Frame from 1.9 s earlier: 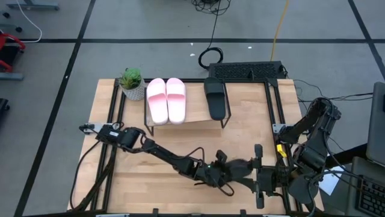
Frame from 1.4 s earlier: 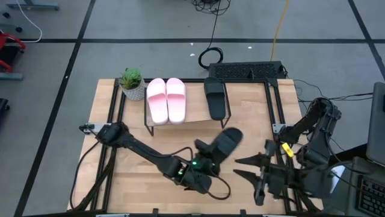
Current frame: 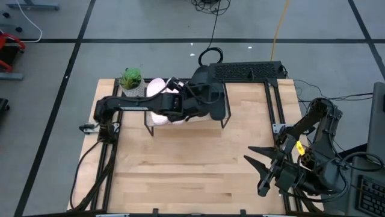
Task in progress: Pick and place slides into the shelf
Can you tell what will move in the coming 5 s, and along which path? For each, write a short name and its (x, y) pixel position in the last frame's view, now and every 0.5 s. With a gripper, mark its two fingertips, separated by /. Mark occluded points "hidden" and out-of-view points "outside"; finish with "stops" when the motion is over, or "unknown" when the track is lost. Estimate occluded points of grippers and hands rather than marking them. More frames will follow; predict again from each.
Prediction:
black slide: (202, 86) (200, 88) (197, 90) (196, 91) stops

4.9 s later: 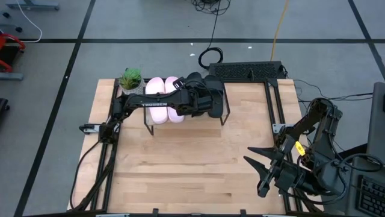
robot's left gripper: (189, 87)/(189, 87) (189, 87)/(190, 89) (189, 88)/(192, 92) (189, 89)/(191, 95) (189, 90)/(192, 95) (191, 90)/(194, 95) (192, 90)/(195, 95) (192, 90)/(195, 96) (193, 90)/(195, 95) (194, 91)/(196, 97) (197, 92)/(200, 98)

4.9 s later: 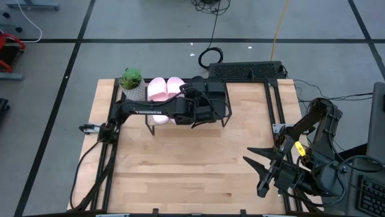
robot's left gripper: (197, 91)/(199, 97) (189, 118)/(191, 125) (175, 155)/(177, 163) (153, 161)/(157, 166) (145, 146)/(151, 149) (151, 139)/(156, 143) (151, 134)/(157, 137) (149, 131)/(155, 134) (148, 128)/(154, 130) (147, 125)/(152, 127) (146, 125)/(151, 127)
robot's right gripper: (244, 156)/(247, 148) (244, 154)/(248, 147) (240, 157)/(244, 151) (237, 159)/(241, 153) stops

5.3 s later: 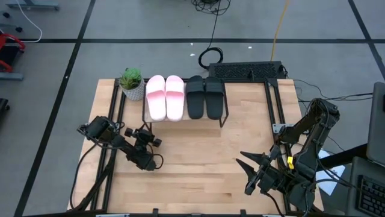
robot's left gripper: (145, 123)/(150, 125) (146, 118)/(151, 121) (146, 115)/(151, 118) (145, 113)/(150, 115) (144, 112)/(149, 114) (144, 113)/(149, 115) (144, 114)/(149, 116) (143, 114)/(148, 116) (140, 115)/(146, 117) (140, 119)/(145, 121) (141, 125)/(147, 127)

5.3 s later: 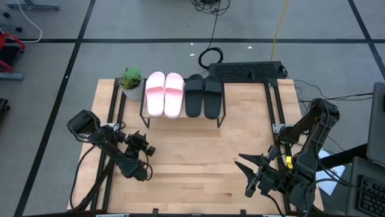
robot's left gripper: (139, 130)/(145, 133) (144, 144)/(149, 149) (131, 142)/(133, 149) (140, 152)/(141, 159) (148, 129)/(151, 134) (158, 134)/(159, 141) (163, 119)/(163, 125) (157, 131)/(156, 137) (157, 138)/(156, 144) (158, 135)/(158, 141) (155, 140)/(153, 146)
robot's right gripper: (235, 161)/(238, 154) (238, 160)/(242, 154) (260, 144)/(262, 137) (252, 144)/(253, 138) (252, 122)/(254, 117) (260, 109)/(263, 104) (260, 111)/(263, 106) (256, 119)/(258, 115) stops

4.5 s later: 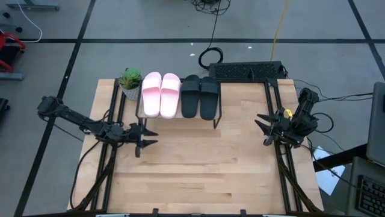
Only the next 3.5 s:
robot's left gripper: (158, 135)/(158, 141) (155, 140)/(153, 146) (156, 144)/(154, 150) stops

